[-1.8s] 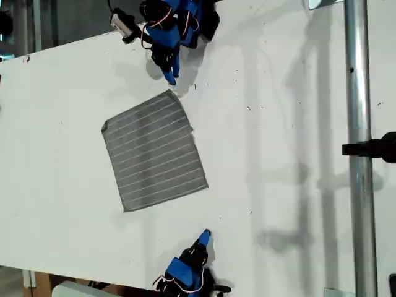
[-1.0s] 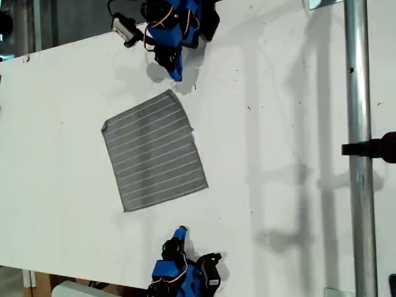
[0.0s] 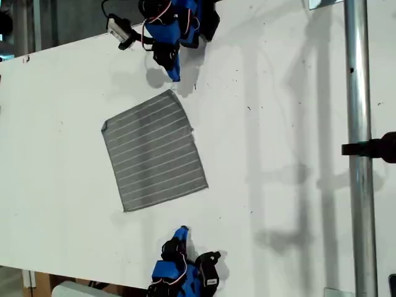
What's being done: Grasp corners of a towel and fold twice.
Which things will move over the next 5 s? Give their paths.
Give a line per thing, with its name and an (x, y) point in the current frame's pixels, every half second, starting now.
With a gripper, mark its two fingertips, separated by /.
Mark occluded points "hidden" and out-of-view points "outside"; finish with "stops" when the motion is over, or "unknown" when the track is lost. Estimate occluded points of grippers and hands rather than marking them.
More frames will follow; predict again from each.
robot's left gripper: (183, 225)/(183, 225) (177, 224)/(177, 224) (181, 205)/(181, 205) (186, 202)/(181, 214) (192, 198)/(187, 212) (188, 197)/(183, 212) (188, 190)/(184, 204) (193, 182)/(188, 197) (192, 181)/(189, 188) (191, 182)/(187, 192) (187, 181)/(183, 195)
robot's right gripper: (178, 73)/(178, 73) (151, 80)/(151, 81) (142, 91)/(145, 99) (142, 95)/(148, 108) (158, 92)/(164, 105) (162, 93)/(166, 100) (161, 96)/(162, 96) stops

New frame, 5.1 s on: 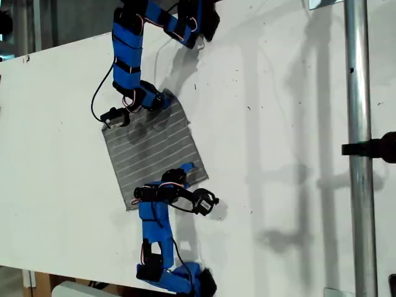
gray striped towel: (152, 150) (151, 151) (164, 153) (175, 154) (167, 156) (160, 158) (155, 159) (157, 158) (160, 155) stops
robot's left gripper: (188, 181)/(183, 195) (195, 180)/(192, 187) (195, 180)/(195, 181) (223, 192)/(223, 192) (206, 200)/(205, 201) (158, 204)/(158, 204) (160, 205)/(160, 205) (172, 203)/(172, 203) (168, 211)/(162, 227) (166, 227)/(161, 245) (184, 227)/(183, 227)
robot's right gripper: (162, 96)/(162, 97) (162, 96)/(162, 97) (167, 95)/(167, 95) (200, 103)/(200, 103) (181, 111)/(181, 112) (132, 113)/(132, 113) (141, 116)/(141, 116) (155, 113)/(155, 113) (152, 105)/(158, 119) (145, 79)/(146, 96) (179, 75)/(178, 86)

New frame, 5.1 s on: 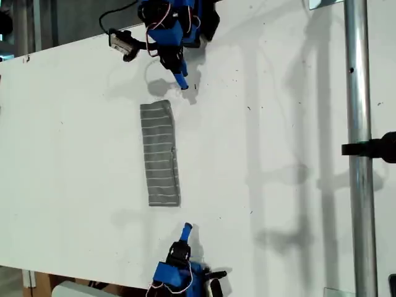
gray striped towel: (160, 154) (160, 154) (160, 155) (160, 156) (160, 155) (163, 139) (170, 114) (170, 121) stops
robot's left gripper: (189, 224)/(189, 224) (192, 219)/(192, 220) (192, 219)/(192, 220) (192, 219)/(192, 220) (191, 219)/(191, 219) (191, 219)/(191, 219) (191, 219)/(191, 219) (192, 220)/(192, 220) (192, 220)/(192, 220) (201, 227)/(201, 227) (206, 229)/(206, 229)
robot's right gripper: (183, 75)/(182, 85) (188, 75)/(186, 84) (156, 76)/(155, 94) (155, 91)/(155, 110) (159, 112)/(158, 123) (157, 94)/(157, 95) (154, 96)/(154, 96) (160, 126)/(162, 141) (141, 112)/(141, 118) (170, 77)/(170, 77) (171, 70)/(169, 73)

